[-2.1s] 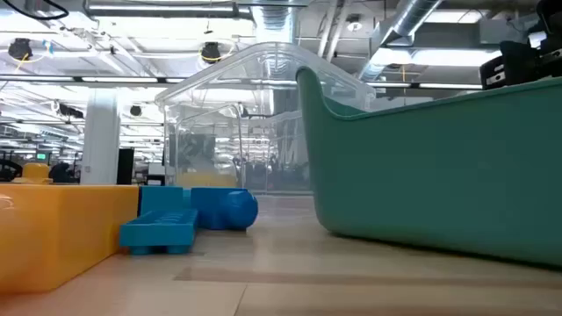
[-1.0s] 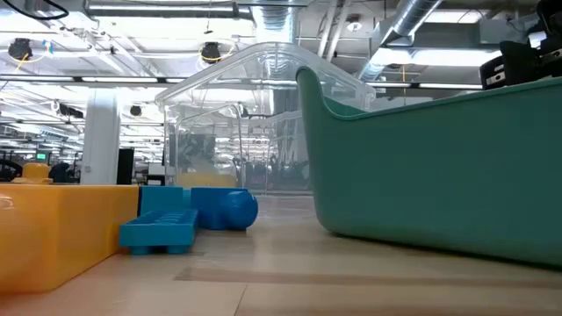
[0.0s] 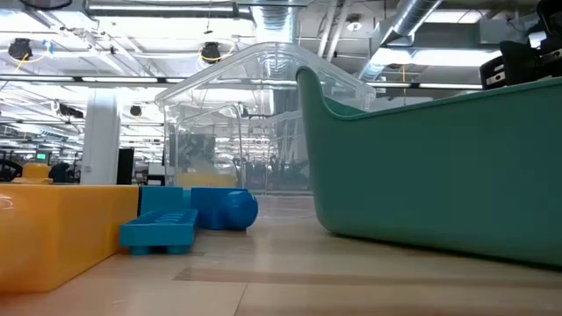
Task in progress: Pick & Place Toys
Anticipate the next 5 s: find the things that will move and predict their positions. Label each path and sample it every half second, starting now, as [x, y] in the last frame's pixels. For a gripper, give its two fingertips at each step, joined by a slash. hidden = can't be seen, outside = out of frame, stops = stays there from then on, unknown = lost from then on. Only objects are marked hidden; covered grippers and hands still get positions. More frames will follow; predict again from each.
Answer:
robot's right gripper: [548, 38]/[500, 61] [548, 38]/[500, 61] outside/[458, 16] outside outside outside outside outside outside/[357, 10] [350, 99]/[365, 103] [353, 140]/[368, 143]

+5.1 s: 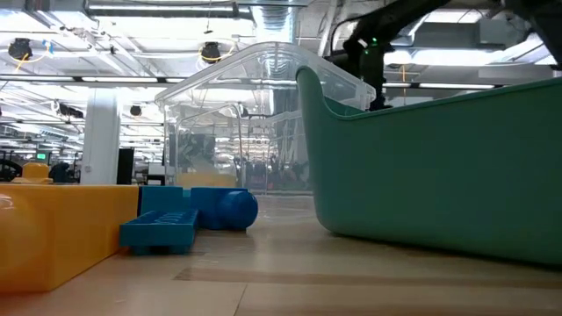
robot's right gripper: [355, 146]/[371, 149] [358, 162]/[375, 165] [359, 171]/[377, 172] [357, 168]/[374, 169] [350, 133]/[366, 142] [350, 121]/[366, 135] [342, 90]/[355, 116] [324, 71]/[339, 101] [368, 126]/[391, 135] [373, 127]/[393, 131] [365, 152]/[383, 148]

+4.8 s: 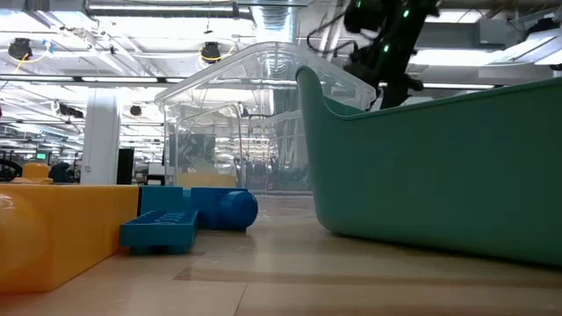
robot's right gripper: [359, 127]/[378, 128] [365, 166]/[383, 160] [365, 163]/[382, 158] [362, 124]/[375, 133] [368, 148]/[379, 152] [361, 160]/[373, 162] [360, 168]/[370, 171] [359, 158]/[370, 160] [365, 143]/[376, 147] [375, 131]/[390, 134] [363, 159]/[378, 156]

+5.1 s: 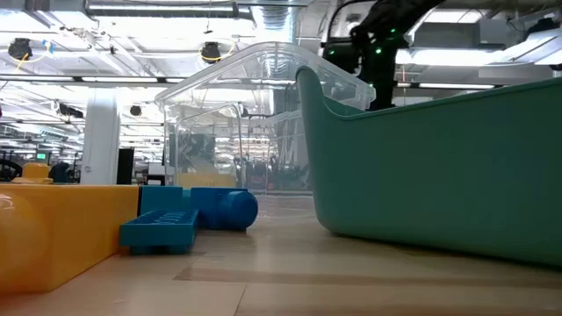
pink plush die: hidden hidden hidden hidden hidden hidden [436, 45] [466, 20] hidden hidden hidden
robot's right gripper: [361, 164]/[375, 159] [361, 178]/[375, 170] [358, 178]/[370, 168] [363, 186]/[371, 179] [367, 189]/[369, 187] [368, 172]/[371, 171] [411, 91]/[411, 91] outside outside outside outside

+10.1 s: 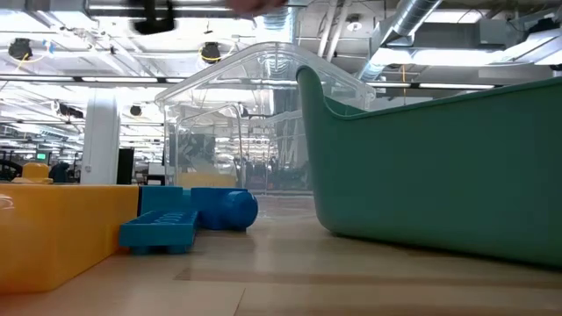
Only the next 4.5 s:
robot's left gripper: outside outside outside outside outside outside outside [61, 28]/[76, 7] outside/[20, 88] outside

